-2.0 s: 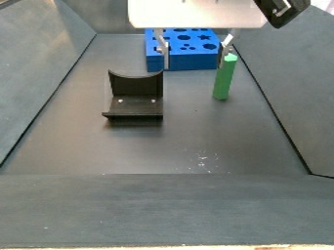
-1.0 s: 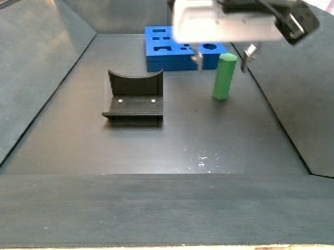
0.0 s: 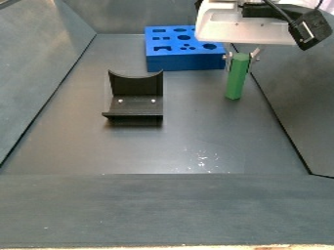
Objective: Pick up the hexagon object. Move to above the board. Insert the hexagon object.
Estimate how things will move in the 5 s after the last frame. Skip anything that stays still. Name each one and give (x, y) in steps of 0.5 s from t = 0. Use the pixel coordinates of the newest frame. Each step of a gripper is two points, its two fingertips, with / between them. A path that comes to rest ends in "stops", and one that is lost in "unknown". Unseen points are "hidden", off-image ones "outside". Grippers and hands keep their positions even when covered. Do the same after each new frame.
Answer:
green hexagonal peg: (237, 76) (237, 76) (235, 75) (234, 69) (234, 47) (238, 22) (240, 7) hidden hidden hidden hidden
gripper: (226, 71)/(249, 72) (228, 69)/(244, 70) (227, 69)/(244, 70) (225, 61)/(242, 63) (226, 38)/(244, 40) (230, 9)/(249, 12) outside outside outside outside outside

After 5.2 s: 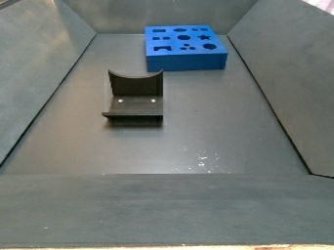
green hexagonal peg: hidden hidden hidden hidden hidden hidden (208, 1) (201, 9) (203, 21) (207, 29) (208, 32)
gripper: outside outside outside outside outside outside outside outside (198, 20)/(211, 19) (206, 22)/(220, 21) (202, 27)/(215, 26)

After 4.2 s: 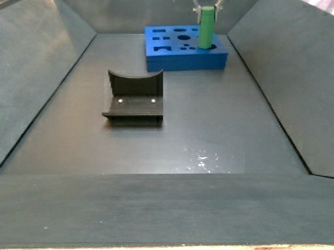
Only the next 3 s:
green hexagonal peg: (206, 27) (207, 30) (208, 33) (209, 37) (208, 40) (208, 43) (209, 44)
gripper: (200, 22)/(213, 21) (206, 22)/(220, 22) (202, 29)/(215, 28) (203, 30)/(216, 30) (201, 33)/(214, 32) (203, 40)/(215, 39) (203, 39)/(215, 39)

